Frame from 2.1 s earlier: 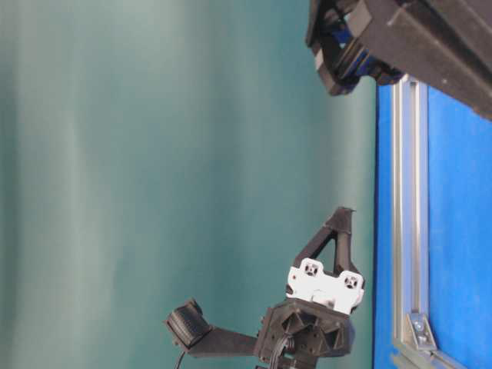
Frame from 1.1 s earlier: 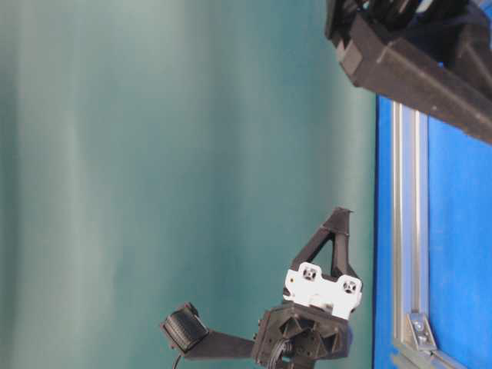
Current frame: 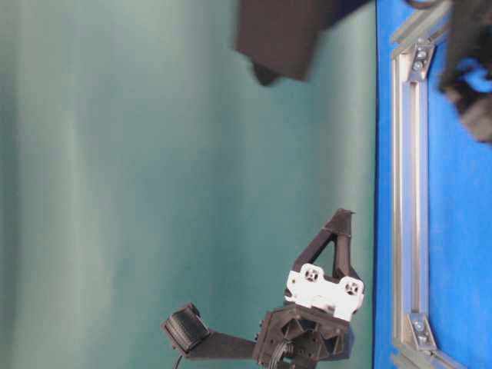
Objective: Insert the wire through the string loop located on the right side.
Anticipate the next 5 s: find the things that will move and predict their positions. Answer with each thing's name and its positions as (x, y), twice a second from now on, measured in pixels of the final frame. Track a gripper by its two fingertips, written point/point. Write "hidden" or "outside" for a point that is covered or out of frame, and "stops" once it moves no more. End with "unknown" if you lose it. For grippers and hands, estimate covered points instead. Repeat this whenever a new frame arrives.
right gripper: outside outside outside outside outside (490, 131)/(490, 115) (490, 131)/(490, 115) (490, 131)/(490, 115) (490, 105)/(490, 89) outside outside

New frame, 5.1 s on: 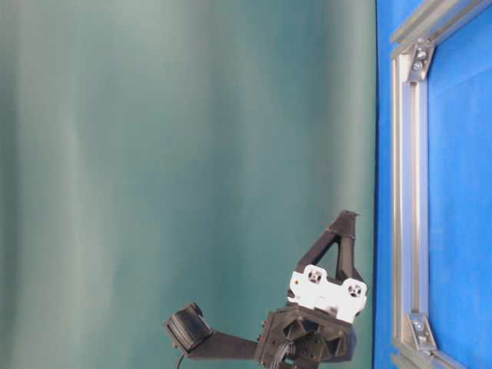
left gripper: (351, 212)/(347, 211) (351, 212)/(347, 211) (351, 212)/(347, 211) (351, 212)/(347, 211) (351, 212)/(347, 211) (351, 212)/(347, 211) (351, 212)/(347, 211) (351, 212)/(347, 211) (351, 212)/(347, 211) (355, 211)/(350, 210) (393, 206)/(386, 204)

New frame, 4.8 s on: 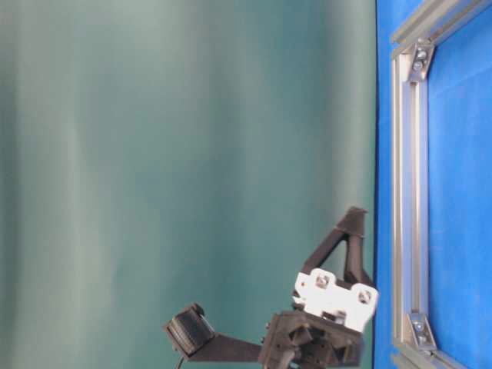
left gripper: (361, 209)/(355, 208) (438, 201)/(429, 199) (483, 209)/(475, 205) (462, 131)/(452, 129) (456, 0)/(446, 0) (468, 0)/(454, 0) (476, 0)/(455, 0) outside outside outside outside

